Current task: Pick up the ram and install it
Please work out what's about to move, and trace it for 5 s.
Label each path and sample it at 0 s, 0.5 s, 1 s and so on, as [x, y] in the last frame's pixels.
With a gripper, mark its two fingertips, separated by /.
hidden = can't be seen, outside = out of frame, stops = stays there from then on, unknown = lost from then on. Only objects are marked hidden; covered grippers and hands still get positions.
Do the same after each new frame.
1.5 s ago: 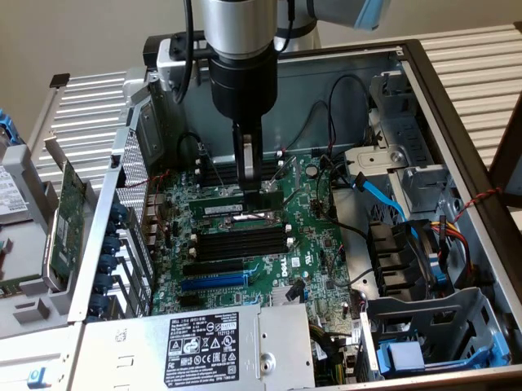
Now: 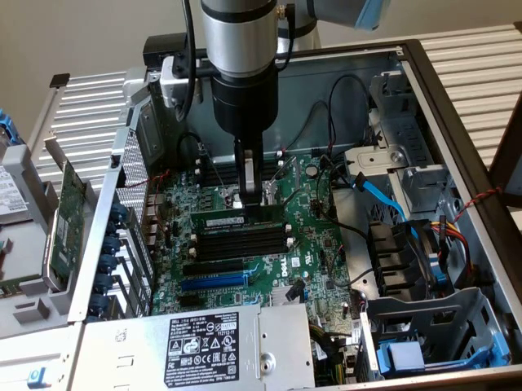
green RAM stick: [237, 218] [238, 220] [238, 222] [239, 224] [239, 226] [240, 228] [240, 229] [240, 232] stops
black two-finger gripper: [254, 220]/[254, 216] [254, 222]/[254, 218] [254, 224]/[254, 220] [254, 226]/[254, 222] [255, 227]/[255, 223] [255, 229]/[255, 225] [255, 231]/[255, 227] [255, 233]/[255, 229] stops

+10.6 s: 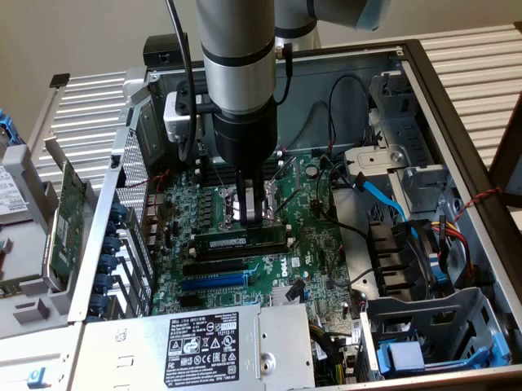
black two-finger gripper: [254, 241]/[254, 237] [254, 242]/[254, 238] [254, 243]/[254, 239] [254, 244]/[254, 239] [254, 244]/[254, 240] [254, 243]/[253, 237] [254, 242]/[253, 234] [254, 242]/[253, 231] [253, 239]/[252, 227] [253, 236]/[252, 224] [253, 235]/[252, 223]

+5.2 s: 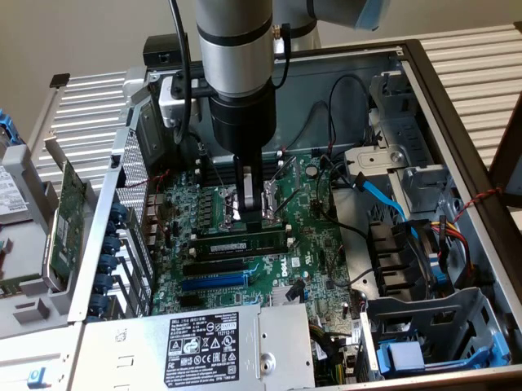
black two-finger gripper: [253, 235]/[252, 222] [253, 234]/[252, 222] [253, 232]/[252, 223] [253, 228]/[252, 224] [252, 227]/[251, 224] [250, 227]/[250, 224] [248, 228]/[248, 225] [247, 230]/[246, 226] [245, 232]/[245, 228] stops

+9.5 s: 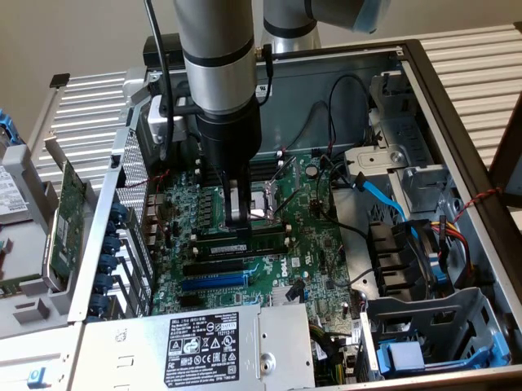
black two-finger gripper: [244, 239]/[244, 235] [243, 237]/[243, 234] [243, 234]/[243, 231] [242, 231]/[242, 227] stops

